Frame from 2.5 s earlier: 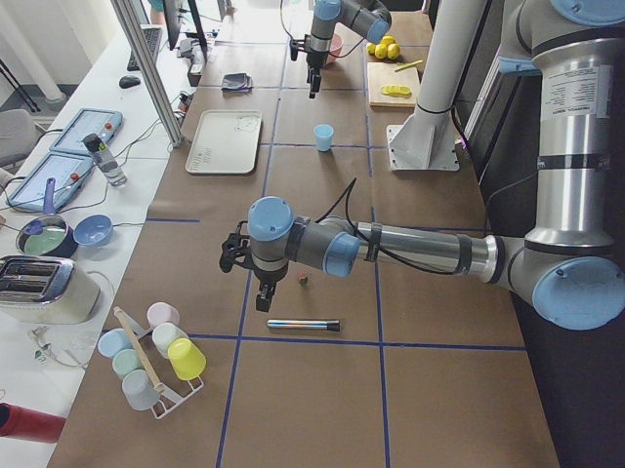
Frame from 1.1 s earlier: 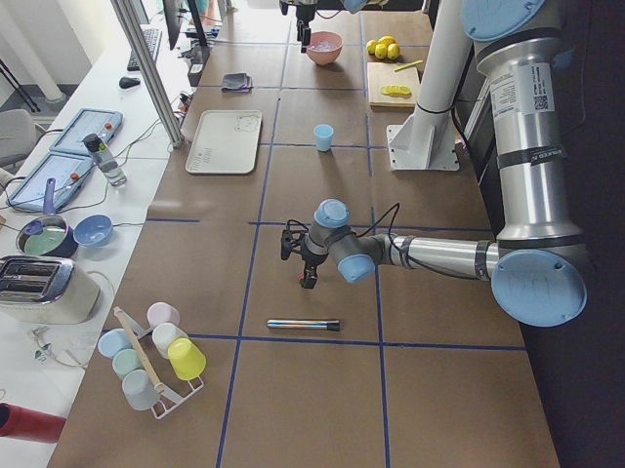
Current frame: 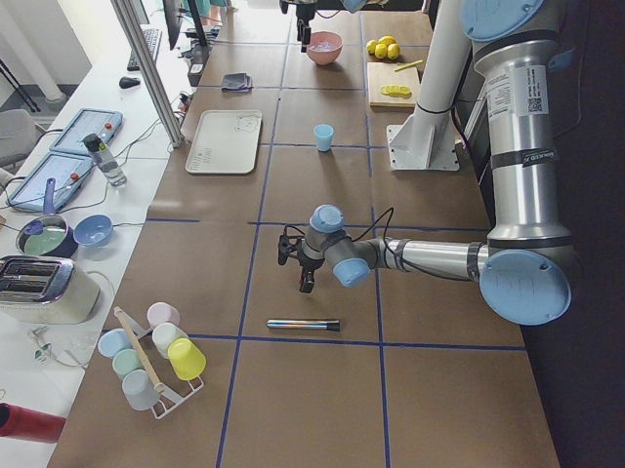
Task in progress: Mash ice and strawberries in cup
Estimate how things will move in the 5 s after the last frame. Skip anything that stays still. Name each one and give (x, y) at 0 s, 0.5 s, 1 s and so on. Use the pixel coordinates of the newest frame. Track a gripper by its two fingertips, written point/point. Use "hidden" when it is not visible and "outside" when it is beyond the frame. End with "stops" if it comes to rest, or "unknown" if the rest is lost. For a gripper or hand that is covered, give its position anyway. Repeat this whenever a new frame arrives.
small red strawberry: (303, 281) (303, 281) (301, 270) (294, 233) (293, 196) (304, 157) (311, 132) hidden hidden hidden hidden
robot's left gripper: (302, 290)/(303, 267) (302, 288)/(302, 272) (302, 280)/(303, 271) (297, 254)/(297, 245) (287, 192)/(286, 184) (304, 144)/(302, 137) (315, 132)/(313, 126) (321, 128)/(319, 122) (322, 131)/(321, 125) (324, 131)/(321, 122) (324, 131)/(320, 113)
robot's right gripper: (302, 51)/(299, 41) (302, 51)/(299, 41) (303, 50)/(299, 40) (303, 47)/(299, 37) (302, 45)/(299, 35) (302, 45)/(300, 35) (301, 44)/(299, 33) (298, 30)/(296, 20) (295, 14)/(292, 6) (296, 8)/(293, 0) (298, 5)/outside

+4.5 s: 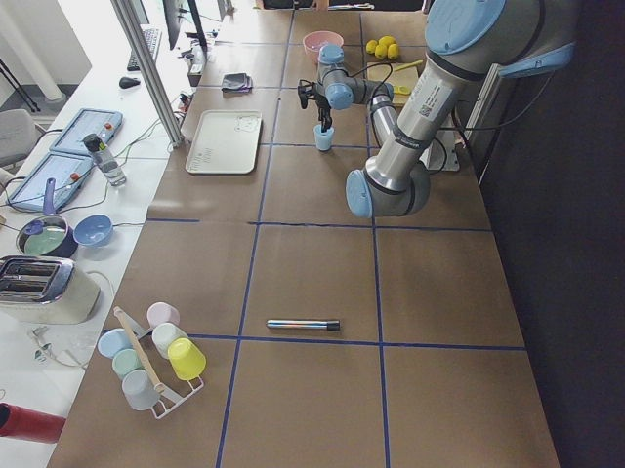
robot's left gripper: (324, 131)/(321, 121) (324, 131)/(320, 113) (310, 147)/(310, 129) (290, 193)/(295, 174) (285, 250)/(292, 228) (279, 299)/(286, 273) (280, 328)/(283, 300) (280, 335)/(281, 307) (283, 338)/(284, 310) (287, 337)/(288, 310) (289, 338)/(290, 314)

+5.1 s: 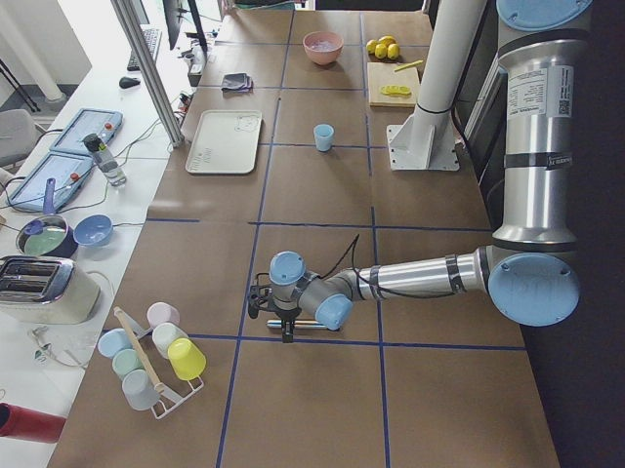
steel muddler with black tip: (304, 325) (304, 325) (300, 310) (296, 293) (278, 247) (262, 199) (267, 165) (272, 130) (298, 114) (325, 99) (333, 90)
robot's left gripper: (289, 338)/(290, 315) (289, 336)/(290, 316) (289, 331)/(290, 322) (284, 301)/(285, 292) (261, 249)/(264, 241) (245, 185)/(250, 178) (244, 142)/(250, 135) (259, 121)/(265, 115) (300, 101)/(306, 96) (327, 85)/(332, 81) (327, 83)/(332, 79)

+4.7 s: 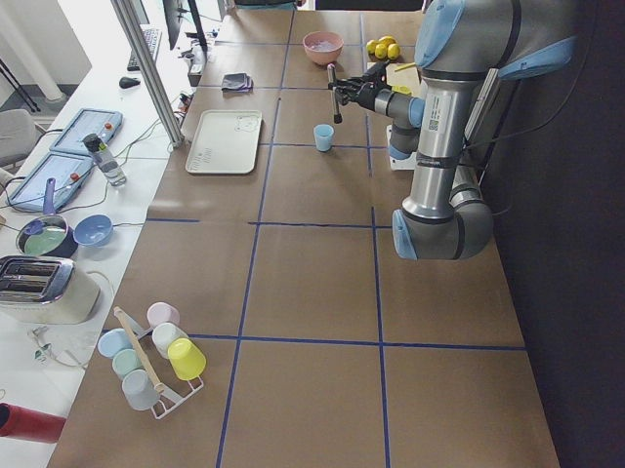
steel muddler with black tip: (335, 94) (332, 88) (324, 92) (315, 97) (311, 96) (311, 98) (314, 103) (317, 108) (318, 113) (318, 117) (314, 116)
robot's left gripper: (328, 85)/(333, 81) (326, 80)/(331, 76) (319, 74)/(324, 71) (311, 85)/(316, 82) (301, 96)/(306, 92) (310, 90)/(315, 86) (313, 97)/(318, 93) (312, 100)/(317, 95) (311, 105)/(316, 101) stops

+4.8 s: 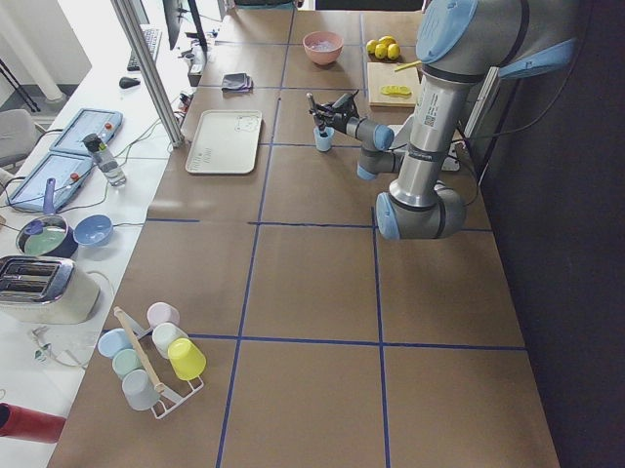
steel muddler with black tip: (317, 119) (308, 111) (298, 103) (289, 103) (282, 145) (276, 186) (275, 226) (286, 264) (291, 286) (296, 306) (298, 316)
robot's left gripper: (310, 110)/(315, 106) (308, 104)/(312, 99) (300, 80)/(305, 75) (276, 97)/(281, 91) (254, 140)/(257, 133) (247, 189)/(249, 180) (262, 228)/(262, 220) (273, 267)/(273, 259) (282, 297)/(283, 288) (284, 314)/(285, 305) (284, 322)/(285, 313)

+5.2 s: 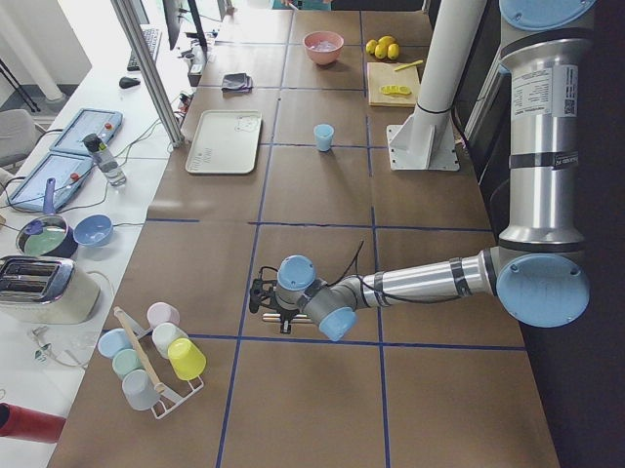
robot's left gripper: (285, 324)/(286, 315) (284, 329)/(286, 307) (282, 330)/(287, 302) (281, 337)/(290, 307) (277, 342)/(287, 311) (275, 349)/(285, 315) (277, 343)/(284, 307) stops

